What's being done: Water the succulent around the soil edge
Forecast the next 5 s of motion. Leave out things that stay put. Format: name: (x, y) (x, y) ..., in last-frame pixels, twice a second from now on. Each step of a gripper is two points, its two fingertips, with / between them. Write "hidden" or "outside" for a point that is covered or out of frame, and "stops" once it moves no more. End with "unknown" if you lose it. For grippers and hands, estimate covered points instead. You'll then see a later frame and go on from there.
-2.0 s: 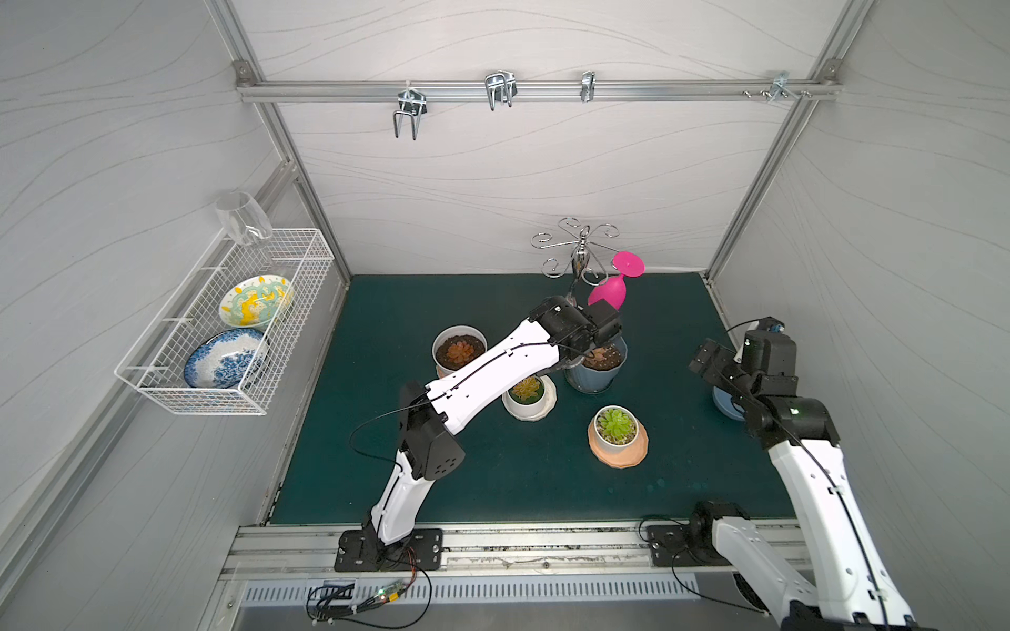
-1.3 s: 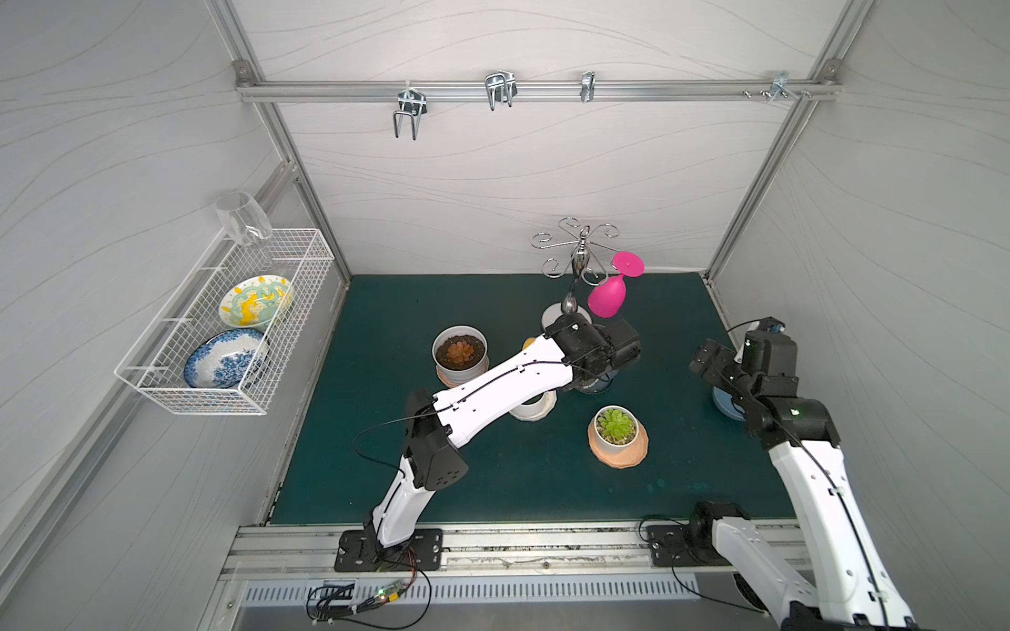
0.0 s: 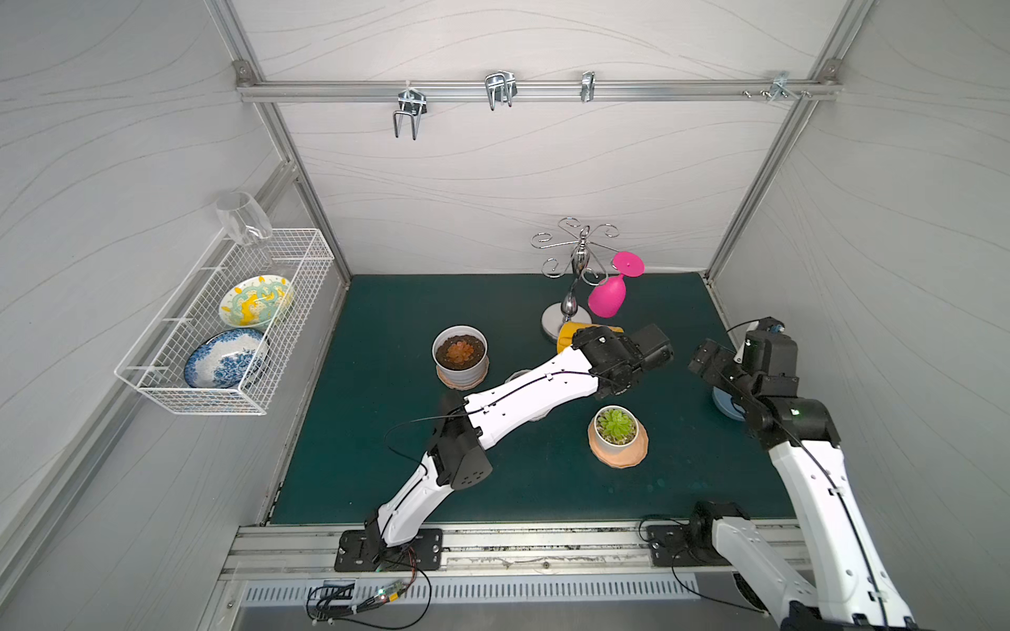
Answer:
yellow watering can: (587, 342) (584, 334) (578, 328) (565, 327) (554, 328) (548, 332) (552, 343) (560, 351) (576, 353) (574, 352) (560, 365)
left gripper: (593, 347)/(600, 353) (589, 339)/(595, 345) (583, 332)/(589, 339) (571, 330)/(577, 336) (560, 329)/(567, 335) (554, 334)/(561, 340) (558, 346)/(565, 352) (566, 355)/(572, 362) (582, 358)/(588, 364) (575, 357)/(582, 363) (557, 371)/(563, 377)

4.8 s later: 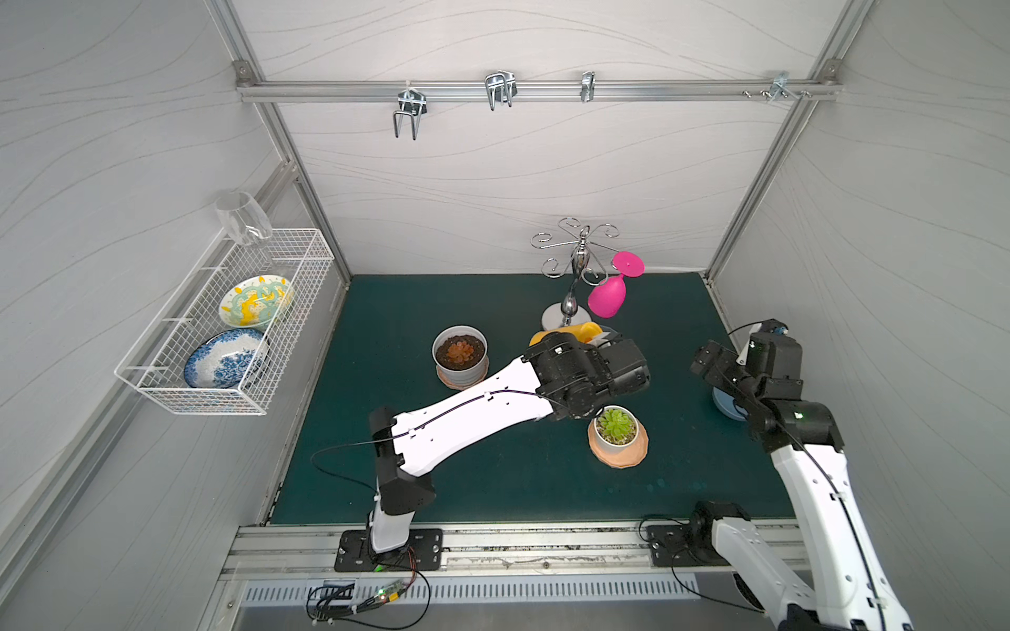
yellow watering can: (565, 347) (553, 392) (556, 422) (564, 431) (565, 434) hidden hidden hidden hidden hidden hidden
left gripper: (560, 353)/(567, 360) (552, 397)/(559, 404) (557, 425)/(563, 432) (565, 436)/(572, 442) (567, 440)/(573, 446) (568, 448)/(574, 454) (576, 459)/(582, 465) (593, 461)/(600, 467) (601, 457)/(608, 464) (594, 446)/(601, 452) (587, 434)/(593, 440)
right gripper: (750, 336)/(778, 333) (752, 346)/(780, 345) (753, 353)/(781, 353) stops

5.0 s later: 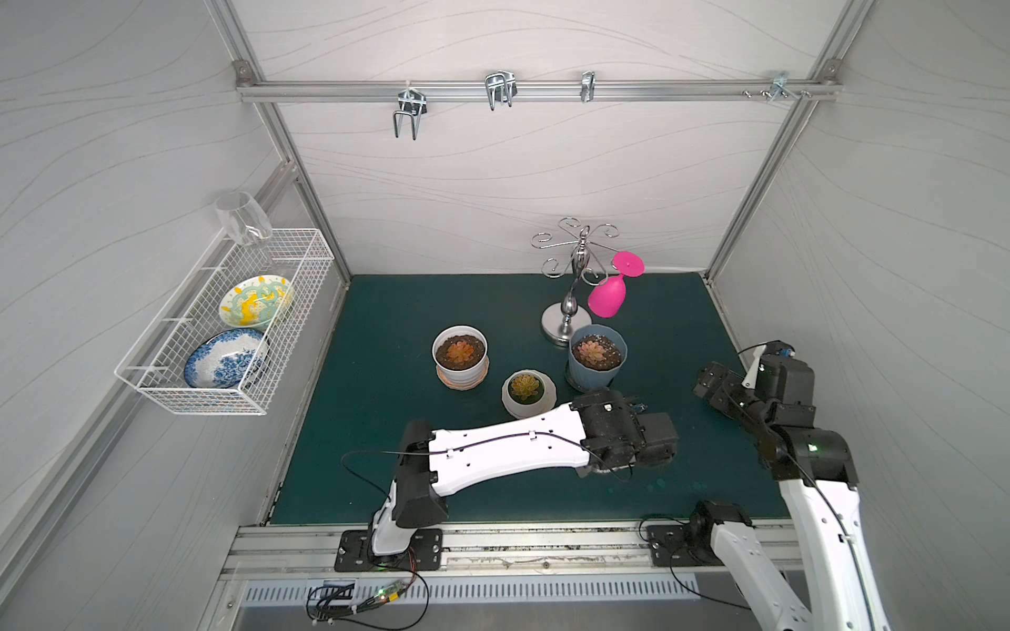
left gripper: (587, 434)/(593, 440) (581, 428)/(587, 434) (568, 423)/(574, 429) (559, 427)/(565, 433) (560, 437)/(566, 443) (563, 449)/(569, 455) (575, 451)/(582, 457) (590, 450)/(597, 456) (586, 445)/(592, 452) (568, 438)/(574, 444) (550, 431)/(556, 437)

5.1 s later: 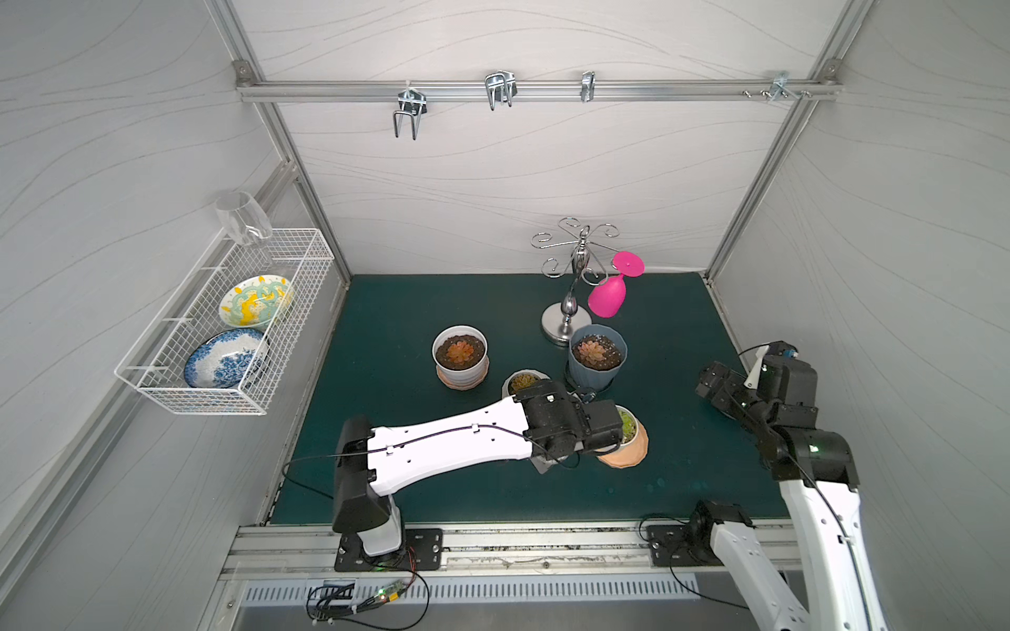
yellow watering can: hidden (529, 421) (485, 415) (472, 424) stops
left gripper: (546, 429)/(552, 435) (518, 409)/(526, 413) (466, 409)/(474, 410) (453, 420)/(461, 421) (446, 420)/(459, 420) (437, 413)/(459, 413) (383, 365)/(405, 363) (356, 342)/(377, 339) (371, 358)/(390, 355) (385, 347)/(403, 345) (391, 341)/(409, 339)
right gripper: (759, 353)/(787, 355) (759, 353)/(787, 355) (759, 353)/(787, 355) (759, 353)/(787, 355) (759, 353)/(787, 355) (759, 353)/(787, 355) (750, 340)/(778, 340) (738, 333)/(763, 334) (721, 338)/(740, 342) (712, 335)/(731, 340) (694, 335)/(713, 339)

